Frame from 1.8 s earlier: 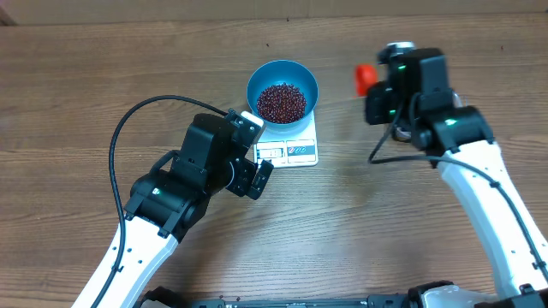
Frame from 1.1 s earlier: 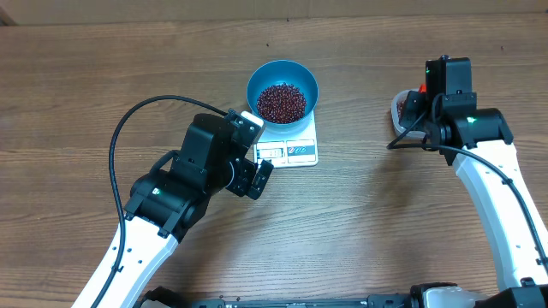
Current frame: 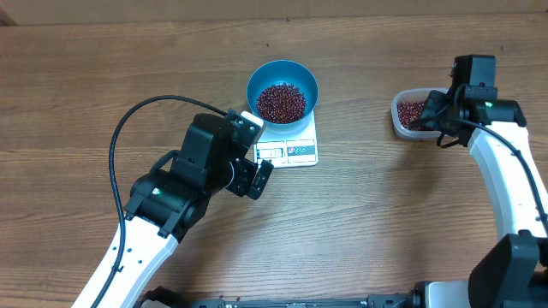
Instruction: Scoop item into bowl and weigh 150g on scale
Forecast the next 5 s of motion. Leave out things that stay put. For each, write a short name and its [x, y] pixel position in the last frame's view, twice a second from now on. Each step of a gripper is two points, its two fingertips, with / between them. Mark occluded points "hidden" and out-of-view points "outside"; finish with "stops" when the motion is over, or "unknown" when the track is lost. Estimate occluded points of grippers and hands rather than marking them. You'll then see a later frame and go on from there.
orange measuring scoop: hidden hidden hidden hidden hidden [415, 114] [415, 113] [416, 114] [424, 111] [424, 104] [403, 98]
robot's right gripper: [433, 115]/[433, 115] [429, 120]/[429, 120] [427, 123]/[427, 123] [424, 125]/[424, 125] [414, 122]/[414, 122] [411, 121]/[411, 121] [416, 118]/[416, 118] [417, 121]/[417, 121] [430, 119]/[430, 119] [434, 114]/[434, 114] [425, 110]/[425, 110]

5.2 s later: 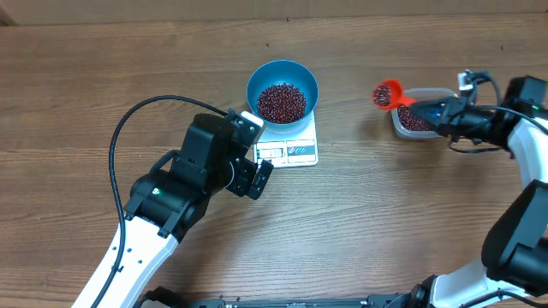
orange measuring scoop: [392, 96] [346, 86] [323, 77] [305, 75] stops
robot's right gripper: [408, 107]/[408, 107] [365, 94]/[365, 94] [338, 84]/[338, 84] [323, 83]/[323, 83] stops

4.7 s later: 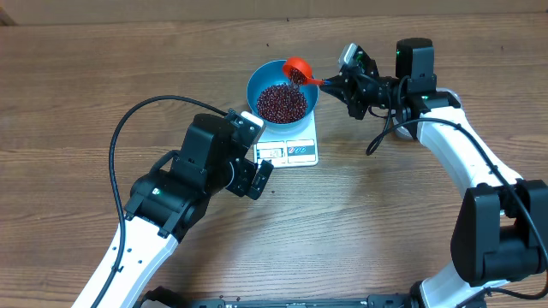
orange measuring scoop: [301, 73] [301, 73] [301, 73] [301, 73] [302, 73] [303, 73] [303, 73] [303, 73] [326, 74] [373, 81] hidden
robot's right gripper: [322, 81]/[322, 81] [323, 81]/[323, 81] [322, 81]/[322, 81] [322, 82]/[322, 82] [323, 82]/[323, 82] [324, 81]/[324, 81] [323, 82]/[323, 82] [323, 82]/[323, 82] [335, 78]/[335, 78] [384, 102]/[384, 102] [416, 103]/[416, 103]

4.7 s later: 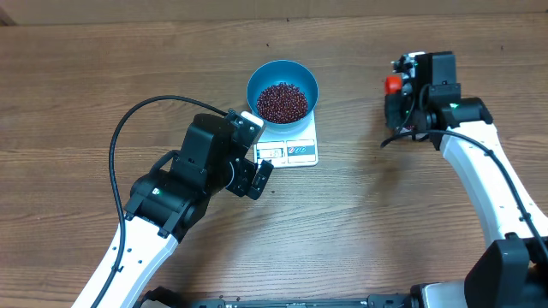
orange measuring scoop: [394, 85] hidden hidden hidden hidden hidden hidden [421, 118] [424, 118] [426, 110] [391, 98]
robot's right gripper: [398, 103]/[398, 103] [417, 110]/[417, 110] [422, 120]/[422, 120] [421, 124]/[421, 124] [423, 125]/[423, 125] [409, 124]/[409, 124] [407, 124]/[407, 124] [421, 125]/[421, 125] [430, 126]/[430, 126] [435, 121]/[435, 121] [405, 109]/[405, 109]

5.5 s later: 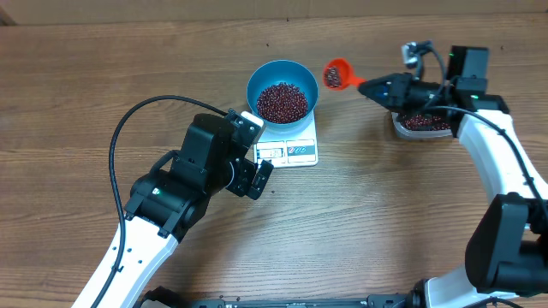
orange measuring scoop: [342, 75] [313, 70] [299, 72] [302, 68] [303, 66] [303, 65] [299, 70] stops
robot's right gripper: [361, 87]/[361, 87] [326, 82]/[326, 82] [316, 82]/[316, 82] [320, 80]/[320, 80] [321, 77]/[321, 77] [321, 76]/[321, 76] [318, 82]/[318, 82] stops

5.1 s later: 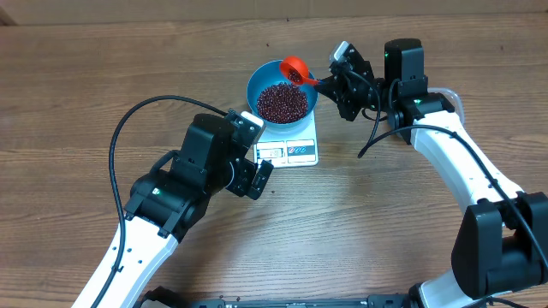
orange measuring scoop: [297, 73] [296, 70] [296, 70] [296, 72] [296, 72] [305, 68] [329, 61] [385, 79] [419, 88] [433, 88] [444, 88]
robot's right gripper: [318, 82]/[318, 82] [317, 80]/[317, 80] [317, 81]/[317, 81] [317, 83]/[317, 83] [317, 83]/[317, 83] [313, 78]/[313, 78] [339, 70]/[339, 70] [402, 92]/[402, 92] [444, 104]/[444, 104] [455, 106]/[455, 106] [446, 115]/[446, 115]

